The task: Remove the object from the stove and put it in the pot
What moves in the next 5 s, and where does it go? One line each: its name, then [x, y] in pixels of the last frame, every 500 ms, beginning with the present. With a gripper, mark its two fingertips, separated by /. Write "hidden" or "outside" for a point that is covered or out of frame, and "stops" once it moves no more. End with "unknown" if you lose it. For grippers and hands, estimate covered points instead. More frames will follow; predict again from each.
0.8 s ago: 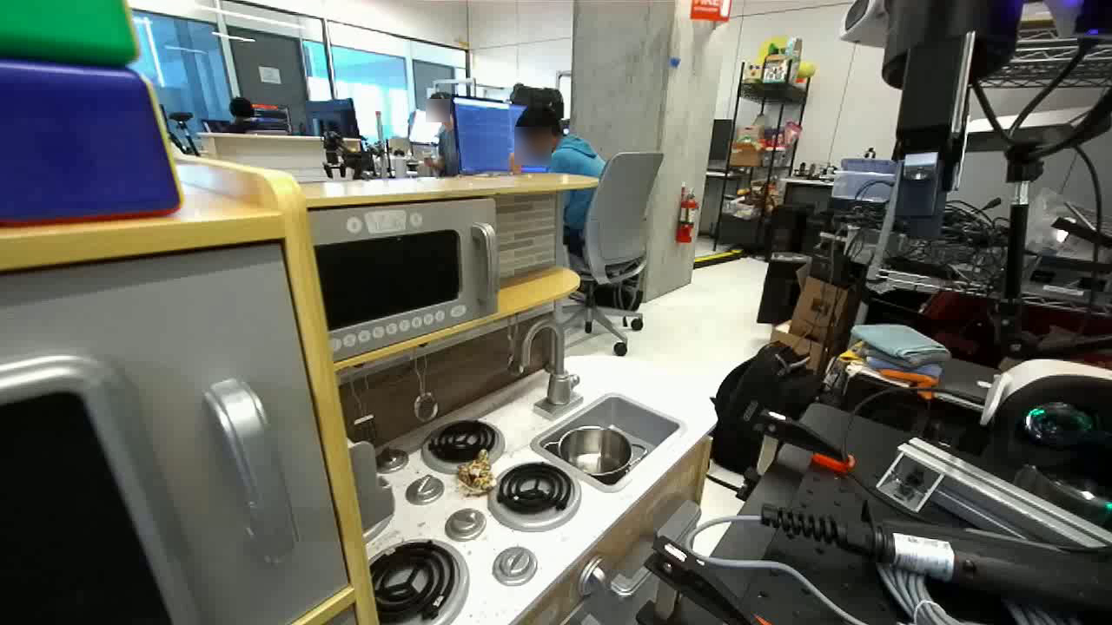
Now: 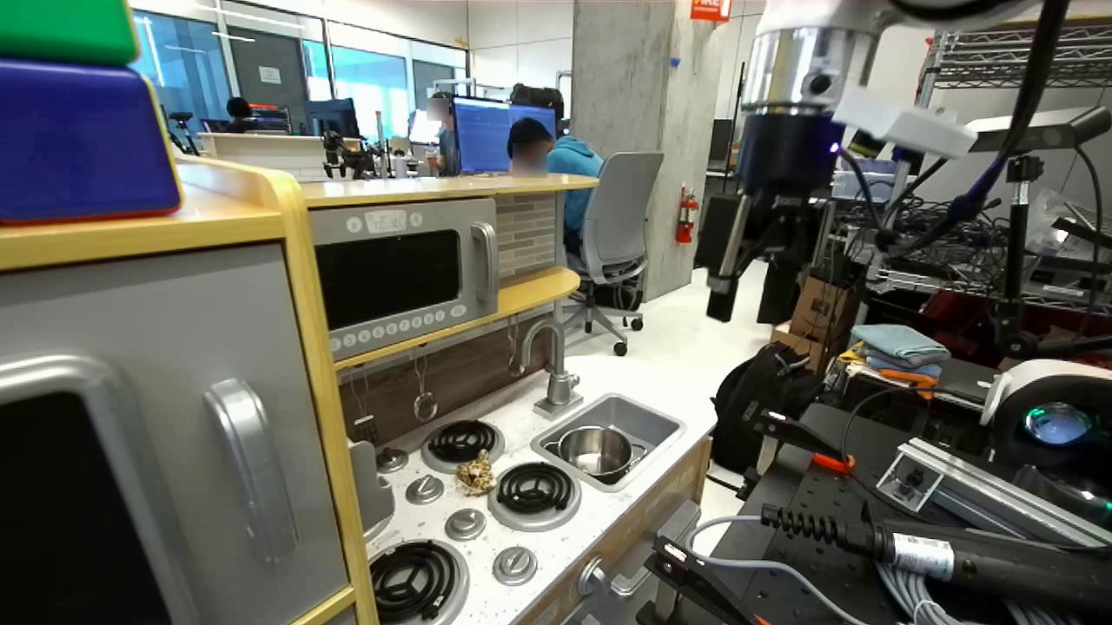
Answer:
gripper: [780, 304]/[726, 314] [691, 384]/[634, 400] [675, 400]/[618, 417] [645, 426]/[586, 437] [581, 463]/[524, 474] [526, 454]/[470, 463] [510, 470]/[474, 477] [492, 474]/[481, 476] [559, 439]/[550, 440] [623, 411]/[613, 412] [636, 419]/[594, 421]

